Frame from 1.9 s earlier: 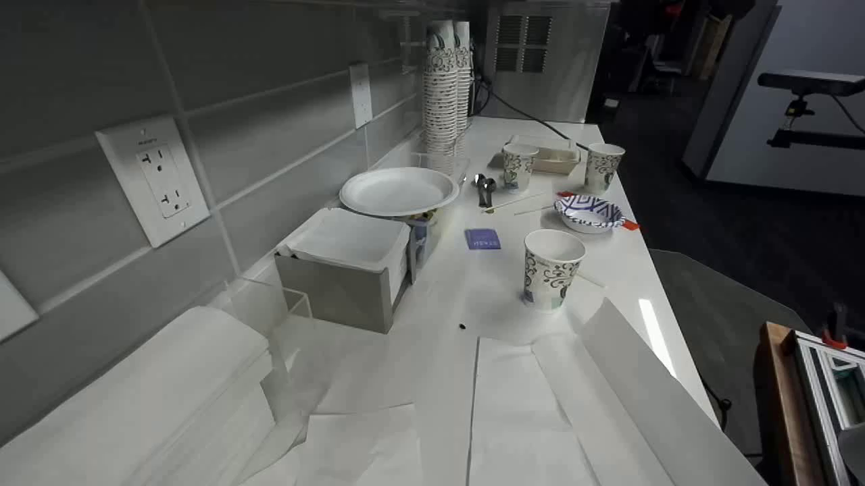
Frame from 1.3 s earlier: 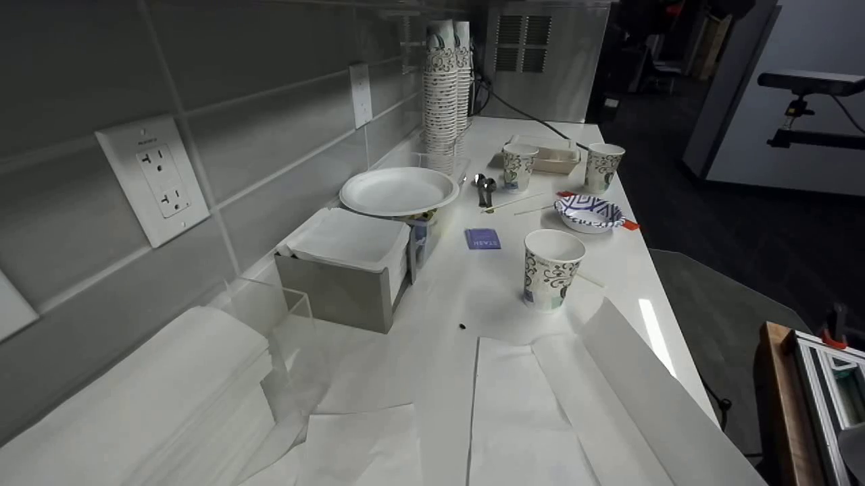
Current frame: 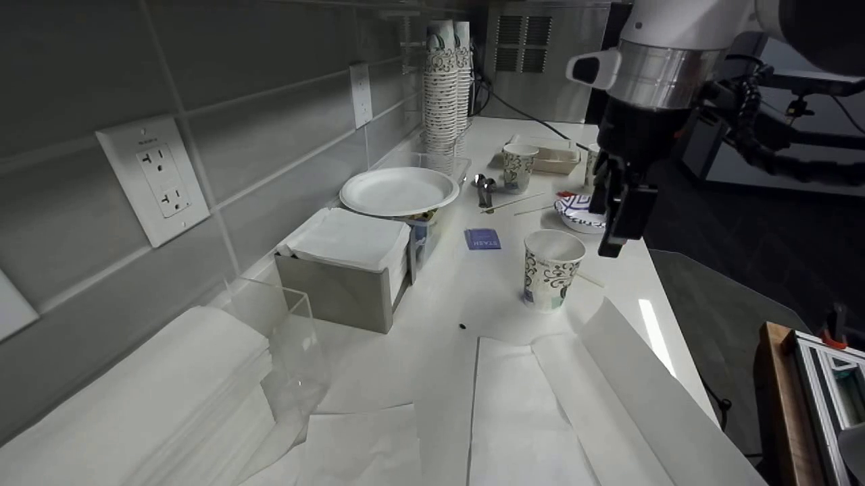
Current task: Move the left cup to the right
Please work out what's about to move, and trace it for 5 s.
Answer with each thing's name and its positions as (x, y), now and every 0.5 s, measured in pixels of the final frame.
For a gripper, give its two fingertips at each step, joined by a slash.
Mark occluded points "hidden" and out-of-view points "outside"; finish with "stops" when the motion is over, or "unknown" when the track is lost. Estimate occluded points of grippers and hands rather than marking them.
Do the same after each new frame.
patterned paper cup: (550, 269) (550, 269) (550, 269) (550, 269) (555, 263) (558, 219) (535, 191) (523, 177) (522, 171) (519, 165) (507, 158)
gripper: (594, 212)/(605, 251) (568, 238)/(584, 282) (554, 255)/(571, 296) (556, 276)/(562, 290) (564, 273)/(565, 275) (565, 224)/(566, 225) (540, 197)/(540, 198) (525, 178)/(525, 179) (524, 168)/(524, 169) (522, 169)/(523, 170) (510, 169)/(510, 170)

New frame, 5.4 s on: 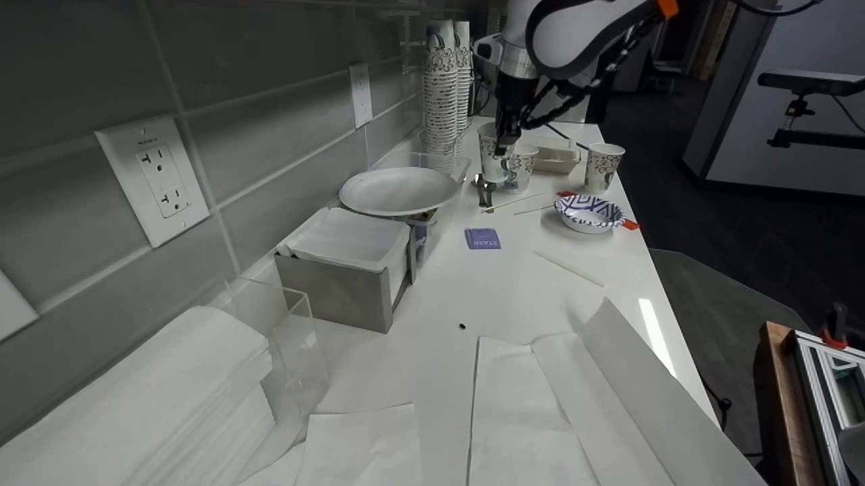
patterned paper cup: (497, 153) (496, 149) (495, 146) (481, 155) (463, 158) (457, 162) stops
gripper: (499, 152)/(499, 153) (505, 141)/(505, 142) (501, 142)/(502, 142) (488, 154)/(489, 155) (473, 155)/(473, 156) (467, 161)/(468, 162) (465, 165)/(471, 169) (462, 138)/(476, 150) (475, 104)/(481, 119) (480, 113)/(476, 123) (503, 98)/(498, 110)

